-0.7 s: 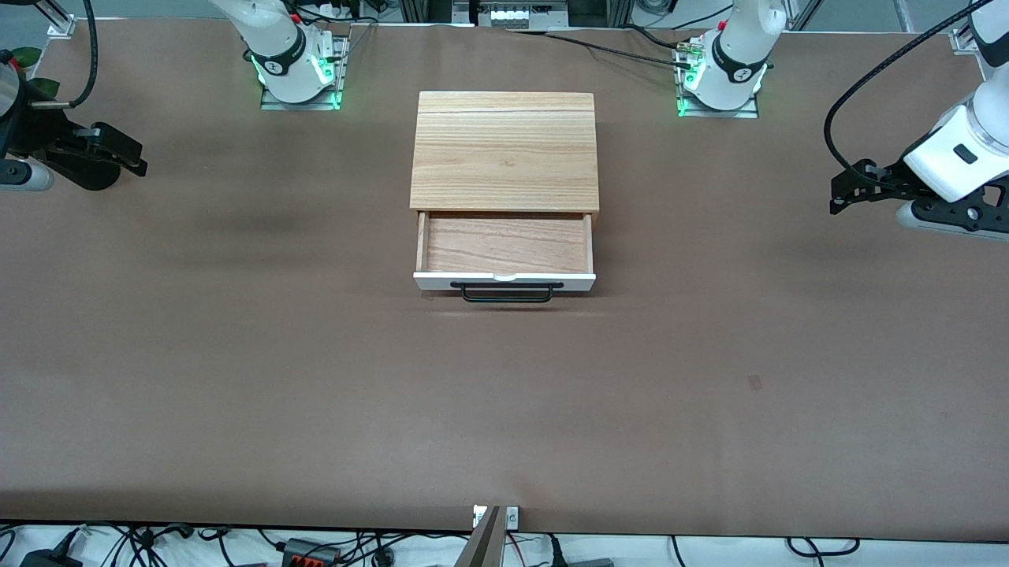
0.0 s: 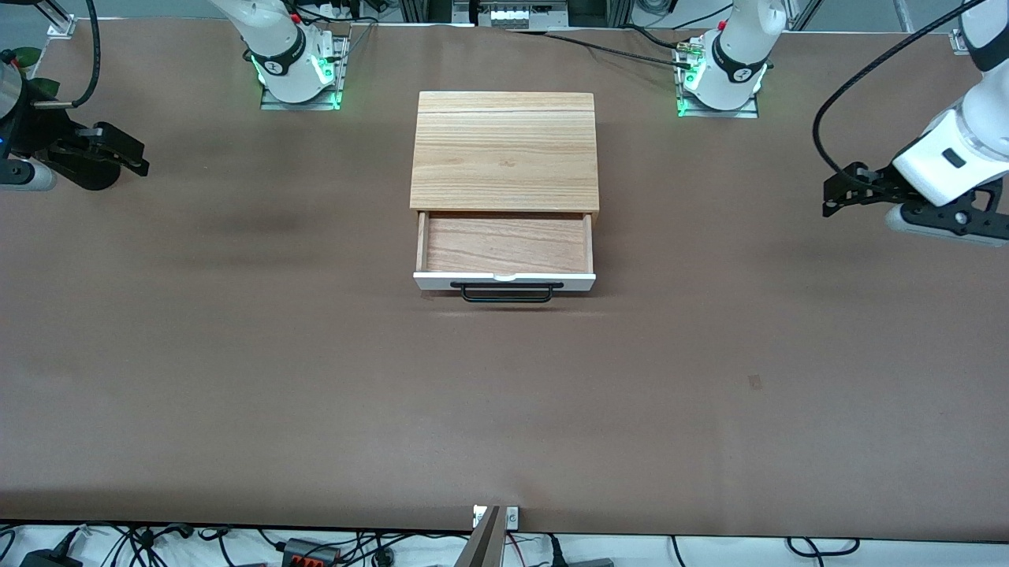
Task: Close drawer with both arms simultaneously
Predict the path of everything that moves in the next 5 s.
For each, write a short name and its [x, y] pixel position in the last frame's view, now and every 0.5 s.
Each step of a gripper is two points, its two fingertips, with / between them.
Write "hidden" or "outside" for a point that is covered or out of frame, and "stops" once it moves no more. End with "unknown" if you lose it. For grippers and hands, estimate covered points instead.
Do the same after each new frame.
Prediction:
white-fronted wooden drawer with black handle: [504, 249] [504, 249] [504, 249] [504, 249] [504, 249] [504, 249] [504, 247] [504, 243] [504, 232] [504, 206] [504, 193]
robot's left gripper: [825, 212]/[887, 222] [731, 246]/[785, 260] [672, 271]/[722, 287] [649, 274]/[697, 291] [590, 284]/[635, 298] [583, 293]/[627, 304] [576, 288]/[620, 299] [574, 282]/[618, 291] [571, 268]/[615, 278] [569, 244]/[611, 256] [569, 231]/[611, 244]
robot's right gripper: [81, 169]/[142, 172] [88, 171]/[148, 174] [130, 201]/[186, 201] [272, 257]/[315, 251] [343, 293]/[385, 285] [403, 305]/[443, 297] [416, 304]/[455, 291] [417, 302]/[455, 289] [418, 289]/[456, 275] [419, 263]/[456, 249] [419, 243]/[455, 229]

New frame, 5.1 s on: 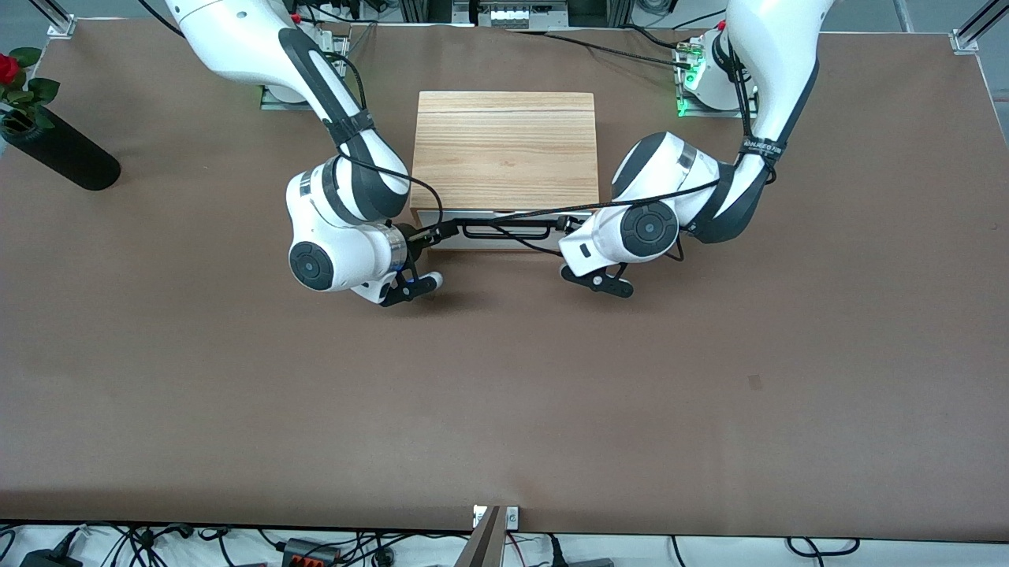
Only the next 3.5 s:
robot's left gripper: [569, 230]/[612, 242] [569, 225]/[611, 237] [567, 237]/[610, 249] [608, 270]/[654, 278] [694, 264]/[746, 273] [781, 247]/[839, 249] [817, 214]/[881, 213] [810, 207]/[873, 205]
robot's right gripper: [419, 243]/[455, 229] [419, 242]/[455, 228] [416, 243]/[452, 229] [357, 284]/[399, 267] [245, 260]/[300, 242] [109, 188]/[176, 178] [92, 174]/[152, 169] [70, 174]/[134, 170]

